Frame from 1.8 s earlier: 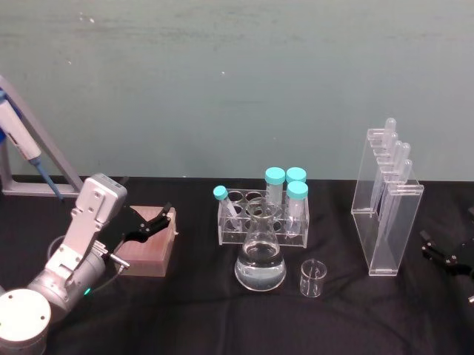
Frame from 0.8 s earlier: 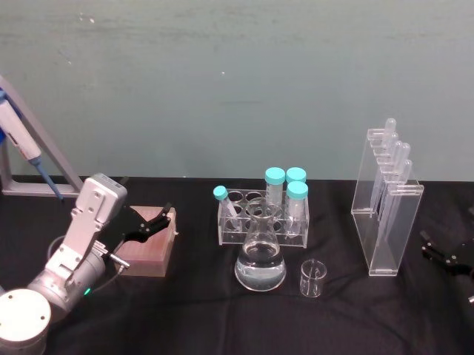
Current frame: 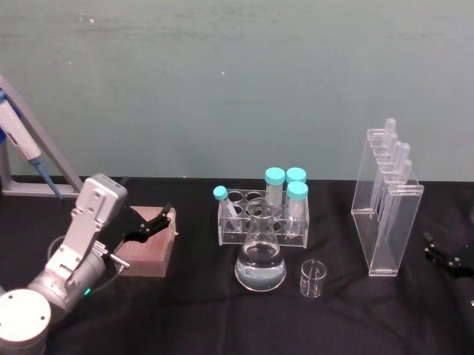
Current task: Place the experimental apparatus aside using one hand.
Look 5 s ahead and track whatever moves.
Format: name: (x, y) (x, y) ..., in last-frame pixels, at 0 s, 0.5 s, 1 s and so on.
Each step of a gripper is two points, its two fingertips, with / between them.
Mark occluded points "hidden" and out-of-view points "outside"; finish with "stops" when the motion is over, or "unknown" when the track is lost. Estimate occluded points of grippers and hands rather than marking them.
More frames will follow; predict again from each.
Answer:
robot's right gripper: (431, 239)/outside (429, 246)/outside (411, 241)/(459, 217) (397, 228)/(448, 208) (389, 210)/(442, 196) (391, 195)/(445, 185) (384, 181)/(437, 172) (379, 177)/(431, 169) (377, 179)/(428, 172) stops

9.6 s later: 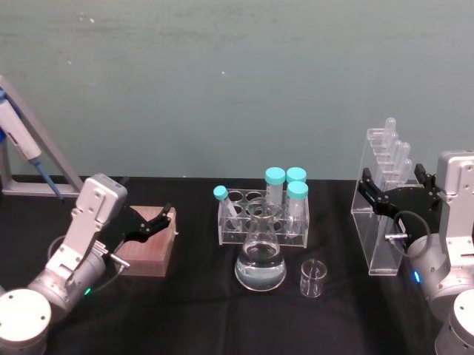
clear acrylic dropper rack: (387, 198) (386, 197) (386, 197) (386, 197) (385, 196) (382, 196) (382, 196) (383, 196) (387, 194) (390, 193) (393, 192)
robot's right gripper: (369, 176)/(419, 172) (368, 176)/(418, 171) (368, 176)/(417, 171) (368, 176)/(418, 171) (372, 175)/(414, 171) (378, 174)/(408, 171) (377, 174)/(408, 171) (379, 173)/(409, 170) (382, 170)/(413, 167) (385, 167)/(416, 165) (389, 165)/(420, 163)

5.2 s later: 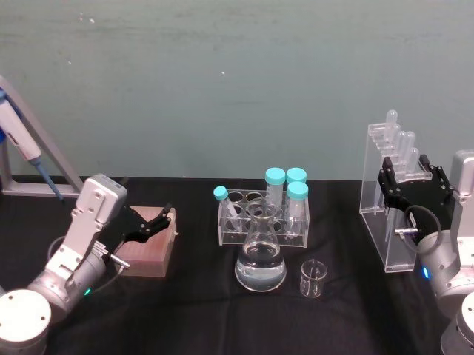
clear acrylic dropper rack: (395, 191) (406, 189) (417, 186) (428, 184) (442, 183) (454, 186) (467, 186) (473, 189) (473, 191) (473, 193) (473, 195)
robot's right gripper: (390, 164)/(422, 162) (402, 161)/(434, 159) (413, 157)/(446, 155) (423, 155)/(457, 153) (438, 154)/(472, 153) (452, 154)/outside (466, 154)/outside outside outside outside outside

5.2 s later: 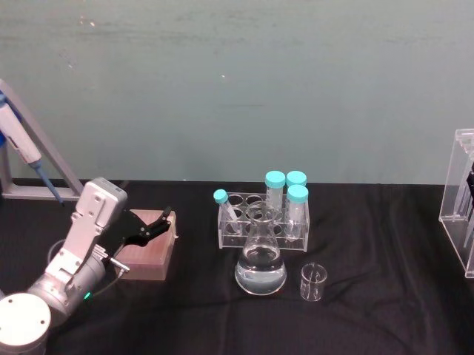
robot's right gripper: outside outside outside outside outside outside outside (471, 178)/outside (471, 178)/outside (473, 178)/outside (473, 175)/outside

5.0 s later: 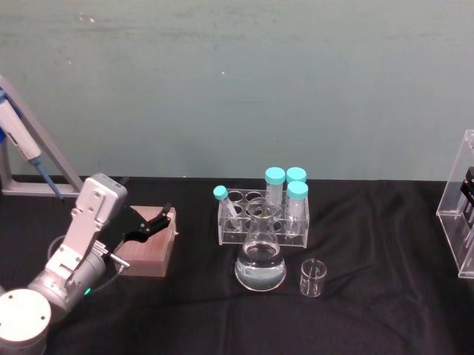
robot's right gripper: (473, 175)/outside outside outside outside (458, 143)/outside (425, 153)/outside (399, 181)/(441, 156) (381, 211)/(416, 181) (365, 232)/(395, 199) (348, 246)/(374, 212) (332, 259)/(354, 223)

